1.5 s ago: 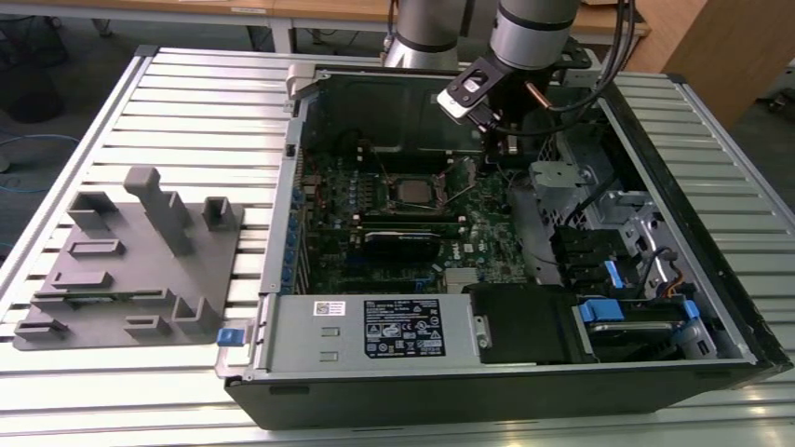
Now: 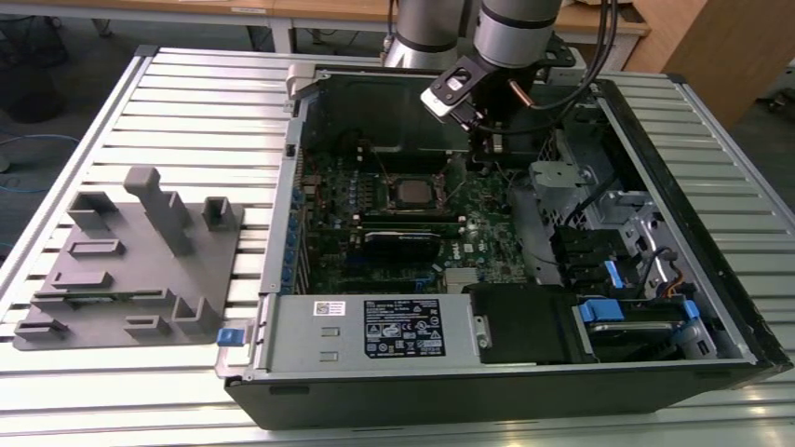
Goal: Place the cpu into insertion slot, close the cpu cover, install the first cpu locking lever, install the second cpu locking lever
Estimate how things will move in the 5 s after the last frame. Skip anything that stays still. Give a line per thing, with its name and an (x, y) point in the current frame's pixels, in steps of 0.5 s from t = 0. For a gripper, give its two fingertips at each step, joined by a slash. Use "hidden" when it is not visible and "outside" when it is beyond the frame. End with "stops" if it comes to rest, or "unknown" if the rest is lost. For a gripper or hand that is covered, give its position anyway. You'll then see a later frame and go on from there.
gripper: (474, 179)/(474, 179) (474, 179)/(474, 179) (473, 179)/(473, 179) (473, 179)/(473, 179) (472, 179)/(472, 179) (469, 179)/(469, 179) (465, 179)/(465, 179) (462, 179)/(462, 178) (459, 178)/(459, 178) (455, 178)/(455, 178) (451, 178)/(451, 178)

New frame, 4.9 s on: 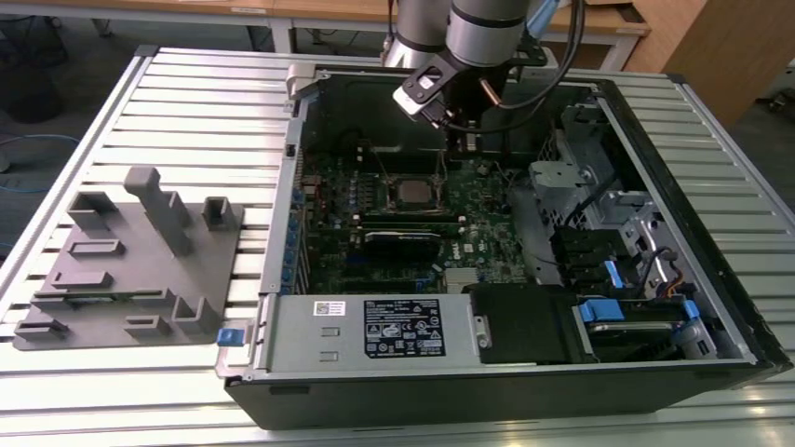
metal cpu socket cover: (440, 176) (434, 180) (428, 184) (422, 187) (416, 191) stops
gripper: (452, 178)/(452, 178) (448, 178)/(448, 178) (447, 178)/(447, 178) (447, 178)/(447, 178) (446, 178)/(446, 178) (446, 178)/(446, 178) (446, 178)/(446, 178) (446, 178)/(446, 178) (441, 179)/(441, 179) (437, 180)/(436, 180) (432, 181)/(432, 181)

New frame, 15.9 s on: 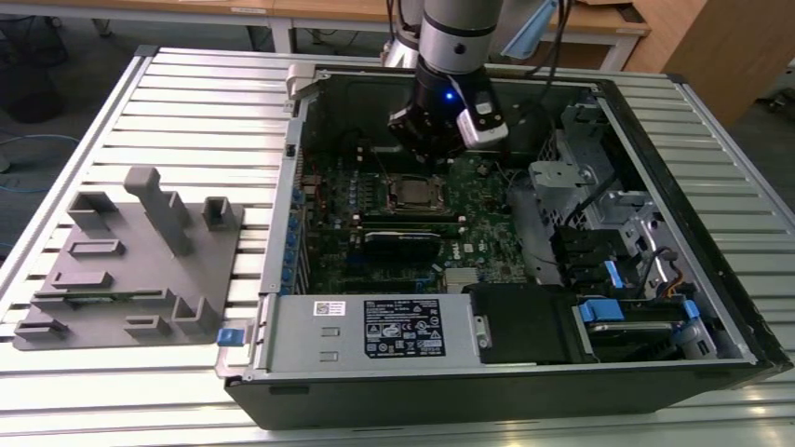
gripper: (429, 182)/(428, 182) (429, 182)/(428, 182) (428, 183)/(428, 183) (427, 185)/(427, 185) (426, 189)/(426, 189) (424, 192)/(424, 192) (419, 193)/(419, 193) (414, 195)/(414, 195) stops

